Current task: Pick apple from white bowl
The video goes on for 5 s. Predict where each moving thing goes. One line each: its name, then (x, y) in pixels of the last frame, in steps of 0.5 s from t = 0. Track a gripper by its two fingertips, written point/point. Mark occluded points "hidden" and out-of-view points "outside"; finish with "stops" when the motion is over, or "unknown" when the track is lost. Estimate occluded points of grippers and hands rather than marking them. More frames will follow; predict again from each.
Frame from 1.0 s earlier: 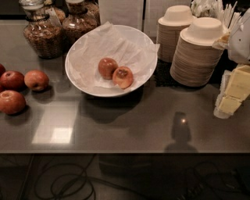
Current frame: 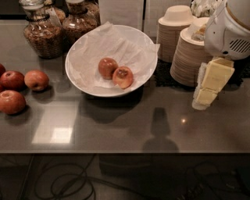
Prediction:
robot gripper with yellow fingers: (199, 107)/(193, 37) (171, 98)/(166, 31) (143, 89)/(139, 24) (133, 85)/(130, 28) (127, 83)/(125, 34) (123, 84)/(122, 38) (123, 84)/(121, 42) (123, 82)/(123, 44) (123, 82)/(125, 49) (124, 86)/(126, 56) (124, 88)/(125, 60)

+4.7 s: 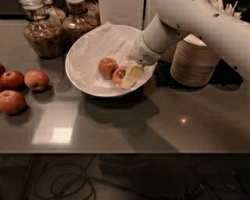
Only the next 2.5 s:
red apple with dark spot: (123, 77) (123, 78) (122, 78) (123, 79) (123, 79) (130, 60)
robot gripper with yellow fingers: (124, 87)/(126, 59) (123, 88)/(125, 61) (122, 88)/(124, 63) (122, 88)/(124, 66) (123, 88)/(126, 66) (131, 69)/(133, 47)

